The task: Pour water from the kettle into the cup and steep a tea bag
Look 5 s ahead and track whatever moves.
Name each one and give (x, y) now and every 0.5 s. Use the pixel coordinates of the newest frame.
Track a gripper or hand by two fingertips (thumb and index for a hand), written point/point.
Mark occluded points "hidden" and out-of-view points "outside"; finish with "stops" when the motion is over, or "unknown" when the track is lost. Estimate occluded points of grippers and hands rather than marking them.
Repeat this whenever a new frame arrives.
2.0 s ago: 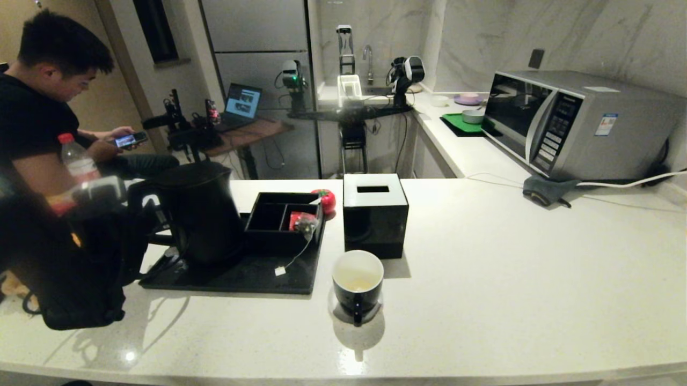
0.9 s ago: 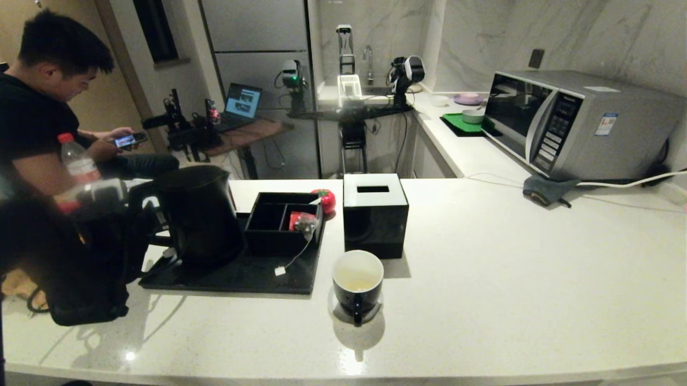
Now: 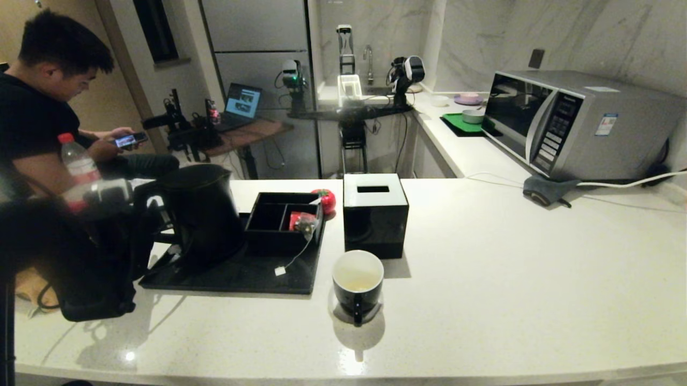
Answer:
robot's left gripper: (140, 205)/(152, 201) (143, 206)/(156, 202) (140, 208)/(161, 202) (131, 214)/(170, 203) (125, 222)/(172, 208) (112, 231)/(166, 216) (106, 240)/(151, 228) (123, 250)/(125, 250) (125, 258)/(127, 257) (134, 253)/(136, 253) (192, 240)/(193, 240)

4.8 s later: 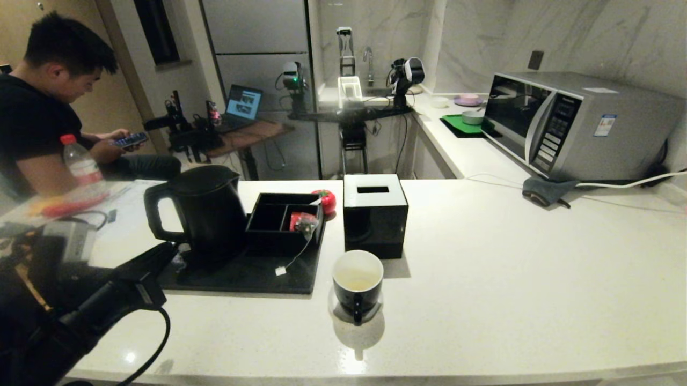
smartphone: (131, 140) (131, 140) (130, 141) (138, 147) (149, 155) (159, 163) hidden hidden hidden hidden hidden
hand on the left: (114, 139)/(123, 149) (114, 140)/(123, 149) (114, 140)/(123, 149) (121, 145)/(130, 154) (132, 153)/(138, 161) (142, 161)/(146, 167) outside outside outside outside outside
hand on the right: (128, 132)/(137, 145) (128, 132)/(137, 145) (127, 133)/(137, 146) (136, 139)/(145, 150) (148, 147)/(155, 156) (158, 153)/(163, 161) (141, 137)/(140, 144) (123, 120)/(117, 128) outside outside outside
robot's left gripper: (169, 246)/(170, 246) (229, 224)/(230, 224) (263, 208)/(264, 208) (274, 203)/(276, 203) (284, 200)/(285, 200) (297, 202)/(298, 203) (302, 206)/(303, 206) (302, 209)/(303, 210) (300, 211)/(301, 211) (292, 212)/(308, 215) (286, 214)/(318, 220)

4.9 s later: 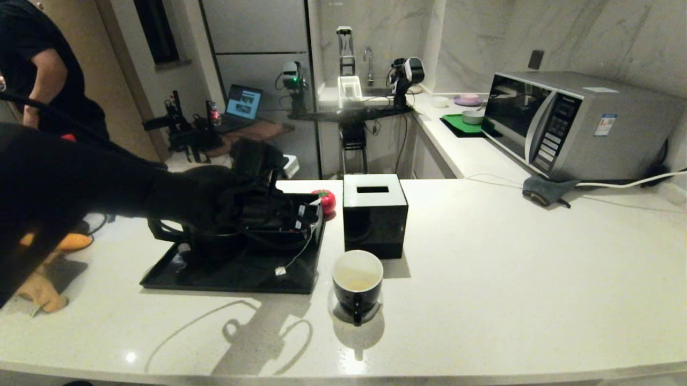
tea bag with string and tag: (306, 226) hidden hidden hidden hidden hidden hidden hidden hidden (302, 210) (290, 195)
robot's left gripper: (287, 213)/(316, 218) (288, 210)/(324, 217) (288, 213)/(326, 220) (286, 213)/(324, 220) (287, 213)/(325, 221) (287, 214)/(325, 222) (288, 215)/(325, 223) (301, 219)/(312, 221) (306, 215)/(307, 215) (304, 202)/(305, 203) (295, 187)/(296, 187)

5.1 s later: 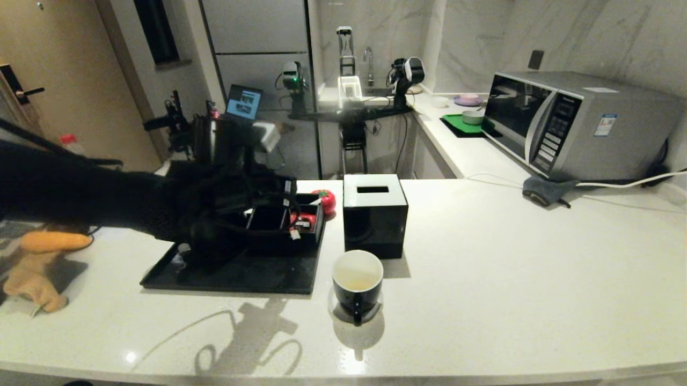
tea bag with string and tag: (289, 193) (275, 183) (261, 173) (253, 173) (247, 174) (241, 174) (236, 176) (235, 180) (236, 176) (246, 166) (276, 155)
robot's left gripper: (293, 185)/(294, 185) (281, 162)/(283, 162) (263, 165)/(265, 165) (252, 164)/(254, 164) (248, 167)/(249, 167) (243, 166)/(245, 167) (238, 170)/(240, 170) (237, 172)/(239, 172) (236, 168)/(238, 168) (248, 158)/(250, 158) (283, 146)/(285, 146)
robot's right gripper: outside outside outside outside outside outside outside outside outside (673, 265)/(674, 264) (503, 189)/(504, 188)

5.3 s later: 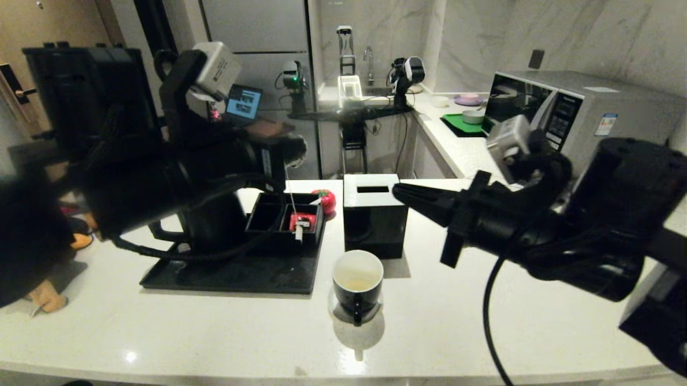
tea bag with string and tag: (294, 152) (303, 156) (303, 156) (303, 159) (299, 160) (299, 163) (299, 162) (299, 161) (301, 165) (307, 176) (312, 203)
robot's left gripper: (300, 142)/(302, 142) (310, 145)/(312, 145) (310, 145)/(312, 145) (310, 146)/(312, 146) (308, 149)/(310, 149) (308, 153)/(310, 154) (308, 154)/(310, 154) (308, 150)/(310, 151) (309, 154)/(311, 155) (315, 162)/(317, 162) (314, 174)/(319, 176)
robot's right gripper: (396, 187)/(397, 186) (317, 238)/(329, 223) (276, 248)/(315, 208) (265, 260)/(312, 212) (261, 258)/(310, 211) (261, 245)/(312, 202) (264, 247)/(310, 208) (284, 233)/(292, 226) (286, 232)/(288, 231) (285, 226)/(287, 225) (285, 224)/(287, 223)

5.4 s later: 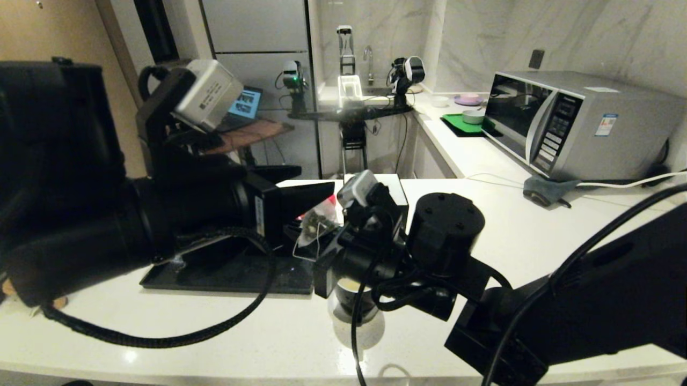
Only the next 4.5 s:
tea bag with string and tag: (317, 224) (318, 226) (318, 230) (325, 243) (369, 226) (405, 208) (440, 194) (447, 196) (450, 199) (453, 203)
robot's left gripper: (299, 172)/(335, 185) (288, 184)/(339, 206) (276, 183)/(333, 207) (253, 174)/(310, 191) (246, 171)/(305, 187) (242, 169)/(301, 184) stops
robot's right gripper: (285, 223)/(287, 222) (286, 221)/(288, 220) (287, 223)/(288, 222) (297, 239)/(299, 238) (350, 221)/(351, 220) (392, 204)/(393, 203) (441, 187)/(442, 186) (438, 192)/(439, 191) (449, 194)/(450, 193) (451, 191)/(452, 191)

